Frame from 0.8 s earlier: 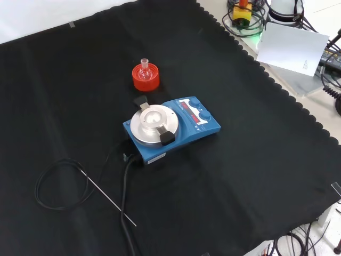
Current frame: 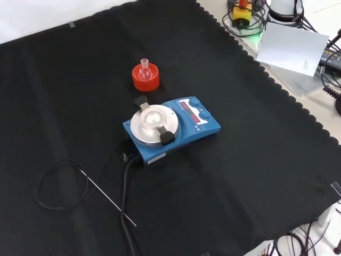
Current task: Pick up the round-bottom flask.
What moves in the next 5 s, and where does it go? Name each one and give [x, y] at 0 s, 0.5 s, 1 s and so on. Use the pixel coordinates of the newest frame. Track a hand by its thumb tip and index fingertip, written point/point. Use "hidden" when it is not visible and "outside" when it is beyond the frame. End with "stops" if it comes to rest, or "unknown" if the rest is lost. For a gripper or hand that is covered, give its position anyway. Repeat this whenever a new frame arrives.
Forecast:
white robot hand: outside outside outside outside [143, 31]/[115, 23] [142, 36]/[116, 27] [148, 46]/[123, 40] [153, 56]/[128, 51] [153, 60]/[129, 55] [153, 64]/[129, 59] [152, 66]/[132, 61]

